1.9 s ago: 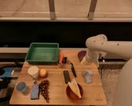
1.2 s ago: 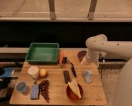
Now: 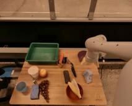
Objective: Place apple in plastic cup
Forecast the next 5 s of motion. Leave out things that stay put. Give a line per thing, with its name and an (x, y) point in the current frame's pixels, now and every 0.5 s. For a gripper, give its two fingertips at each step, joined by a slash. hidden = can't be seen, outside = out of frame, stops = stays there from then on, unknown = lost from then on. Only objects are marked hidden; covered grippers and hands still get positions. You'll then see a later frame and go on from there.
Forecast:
robot's right gripper: (83, 65)/(98, 66) (79, 64)/(94, 63) (67, 63)/(81, 60) (49, 70)/(63, 63) (48, 71)/(62, 63) (42, 72)/(55, 63) (34, 76)/(45, 66) (35, 76)/(46, 66) (39, 77)/(50, 68) (39, 76)/(49, 67) (38, 76)/(48, 68)

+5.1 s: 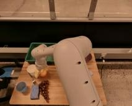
red-yellow apple: (43, 73) (43, 73) (43, 73) (44, 72) (42, 72) (38, 71) (29, 73) (20, 76) (19, 79) (20, 82) (20, 83)
robot's right gripper: (38, 76)/(48, 68) (38, 77)/(47, 70) (42, 75)/(45, 72) (44, 73)/(44, 72) (45, 71)/(45, 70) (42, 70)/(43, 70) (30, 72)/(30, 72) (20, 76)/(21, 75) (19, 78)/(20, 78) (20, 82)/(22, 80) (17, 87)/(24, 77)

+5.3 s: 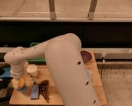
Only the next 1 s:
red-yellow apple: (20, 83) (21, 86) (21, 86)
robot's right gripper: (17, 88)/(24, 78) (17, 88)/(24, 77) (18, 84)/(26, 74)

